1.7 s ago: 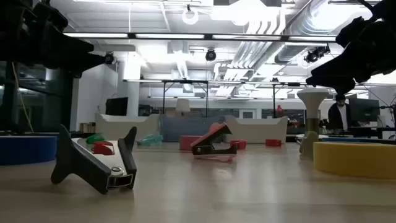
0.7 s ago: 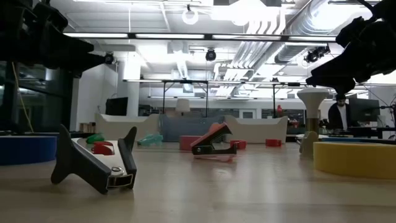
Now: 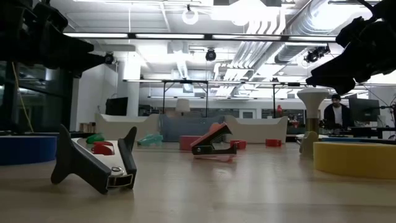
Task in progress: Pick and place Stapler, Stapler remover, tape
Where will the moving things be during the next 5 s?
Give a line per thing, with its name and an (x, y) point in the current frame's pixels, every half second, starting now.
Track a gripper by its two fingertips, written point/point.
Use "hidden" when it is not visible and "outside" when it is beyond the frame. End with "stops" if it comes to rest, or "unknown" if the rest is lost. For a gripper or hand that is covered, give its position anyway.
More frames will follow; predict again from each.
robot's right gripper: (311, 76)/(307, 82) (311, 76)/(307, 83) (311, 76)/(307, 83) (311, 76)/(307, 83) (311, 76)/(307, 83) (311, 63)/(306, 72) (304, 47)/(306, 57) (325, 62)/(334, 69) (342, 94)/(351, 97) (335, 123)/(347, 124) (333, 143)/(344, 142)

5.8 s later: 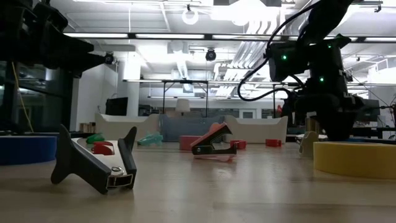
small blue tape roll: (340, 146) (302, 112) (262, 97) (244, 106) (244, 120) hidden hidden hidden hidden hidden hidden
robot's right gripper: (342, 150)/(344, 149) (305, 124)/(306, 124) (251, 91)/(252, 92) (245, 111)/(245, 111) (244, 124)/(244, 124) (241, 125)/(244, 125) (239, 117)/(245, 118) (234, 89)/(238, 93) (254, 96)/(259, 98) (270, 127)/(278, 128) (269, 137)/(281, 137)

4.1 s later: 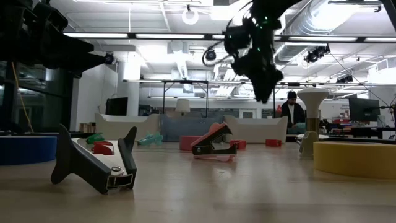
red mini stapler: (273, 142) (273, 142) (273, 142) (274, 142) (274, 142) (272, 141) (233, 109) (213, 107) (206, 119) hidden hidden
robot's right gripper: (261, 103)/(266, 105) (270, 131)/(278, 130) (267, 140)/(280, 140) (266, 144)/(278, 145) (270, 147)/(277, 147) (271, 143)/(274, 144) (224, 100)/(226, 102) (205, 103)/(206, 104) (206, 124)/(208, 124) (206, 128)/(211, 128) (203, 116)/(209, 118)

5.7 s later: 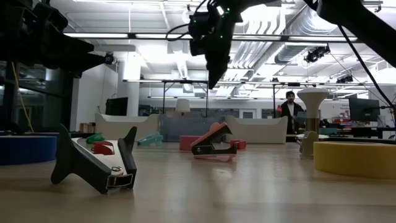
red mini stapler: (238, 144) (238, 144) (238, 144) (238, 144) (238, 144) (238, 144) (238, 144) (237, 140) (226, 116) (205, 91) (196, 105)
robot's right gripper: (212, 85)/(212, 88) (211, 79)/(208, 84) (236, 87)/(228, 90) (245, 124)/(233, 121) (248, 140)/(234, 135) (244, 147)/(231, 142) (246, 149)/(234, 145) (245, 153)/(241, 152) (226, 117)/(225, 117) (203, 85)/(204, 86) (194, 109)/(196, 110)

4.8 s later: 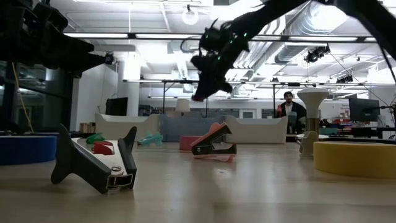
red mini stapler: (197, 98) (194, 114) (194, 118) hidden hidden hidden hidden hidden hidden hidden hidden
pinkish-red tape roll: (193, 143) (193, 143) (193, 143) (193, 143) (193, 143) (193, 143) (193, 143) (193, 143) (187, 142) (189, 142) (197, 136)
robot's right gripper: (196, 100)/(198, 101) (193, 115)/(195, 116) (192, 116)/(197, 119) (188, 108)/(197, 115) (204, 95)/(212, 100) (206, 91)/(213, 96) (213, 97)/(212, 104) (221, 132)/(208, 134) (211, 137)/(197, 136) (205, 138)/(192, 135) (212, 153)/(201, 151)

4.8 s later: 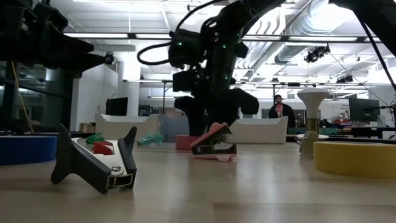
pinkish-red tape roll: (189, 142) (209, 127) (228, 111) (245, 100) (257, 109) (260, 121) hidden hidden hidden hidden hidden
robot's right gripper: (209, 150)/(196, 148) (225, 148)/(220, 148) (239, 117)/(238, 117) (246, 101)/(247, 101) (255, 109)/(256, 109) (258, 124)/(258, 125) (260, 129)/(260, 130) (266, 137)/(265, 137) (262, 138)/(261, 138) (269, 138)/(266, 138) (261, 123)/(259, 122)

